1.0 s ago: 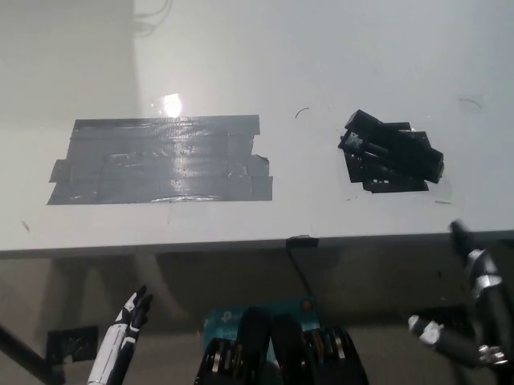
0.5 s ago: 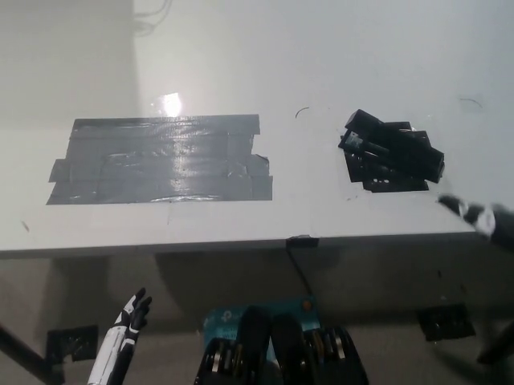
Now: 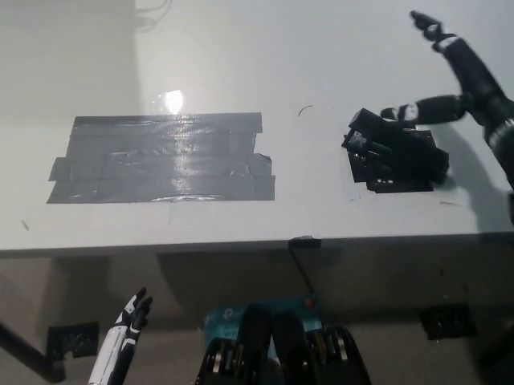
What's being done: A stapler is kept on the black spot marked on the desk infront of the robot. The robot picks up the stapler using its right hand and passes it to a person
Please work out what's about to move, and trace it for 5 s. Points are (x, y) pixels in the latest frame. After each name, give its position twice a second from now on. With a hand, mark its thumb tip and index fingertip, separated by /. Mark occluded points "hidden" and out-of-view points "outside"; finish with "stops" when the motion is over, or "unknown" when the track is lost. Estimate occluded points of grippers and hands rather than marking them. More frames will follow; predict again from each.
black stapler: (394, 147) (394, 147) (394, 147) (394, 147) (394, 147) (395, 144) (405, 131) (417, 114) (423, 104) (414, 75) (346, 19)
left robot hand: (146, 322)/(144, 289) (147, 316)/(145, 283) (148, 313)/(147, 281) (149, 310)/(148, 278) (148, 306)/(149, 274) (149, 303)/(149, 272) (149, 295)/(149, 264) (151, 295)/(151, 263) (152, 296)/(152, 264) (152, 299)/(152, 266) (156, 293)/(155, 261)
right robot hand: (381, 114)/(412, 13) (377, 144)/(395, 75) (388, 162)/(399, 99) (373, 166)/(384, 101) (376, 164)/(385, 99) (377, 156)/(392, 122) (386, 139)/(406, 109) (399, 112)/(423, 97) (410, 92)/(432, 98) (400, 57)/(422, 66) outside
human hand: outside outside outside outside outside outside outside outside (381, 7)/(362, 58) (390, 55)/(377, 112) (391, 65)/(376, 122)

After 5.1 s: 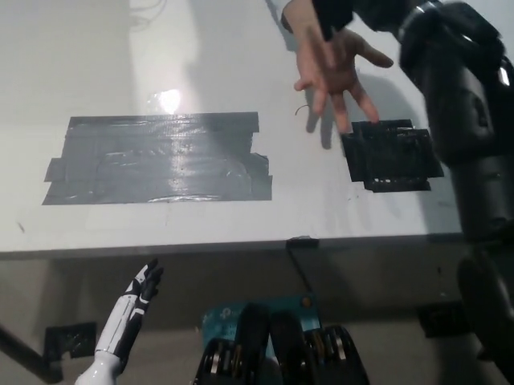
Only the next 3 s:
black stapler: (330, 6) (298, 66) (308, 51) (304, 2) hidden hidden hidden
left robot hand: (157, 292)/(156, 260) (157, 293)/(157, 261) (161, 293)/(157, 259) (167, 286)/(159, 253) (169, 287)/(163, 253) (172, 295)/(163, 255) (168, 329)/(163, 291)
right robot hand: outside (272, 61)/(296, 34) (282, 52)/(306, 21) (287, 12)/(321, 0) outside (349, 104)/(403, 0) (369, 294)/(408, 172)
human hand: (391, 64)/(375, 121) (353, 60)/(347, 113) (345, 36)/(341, 86) (333, 0)/(320, 29) outside outside outside

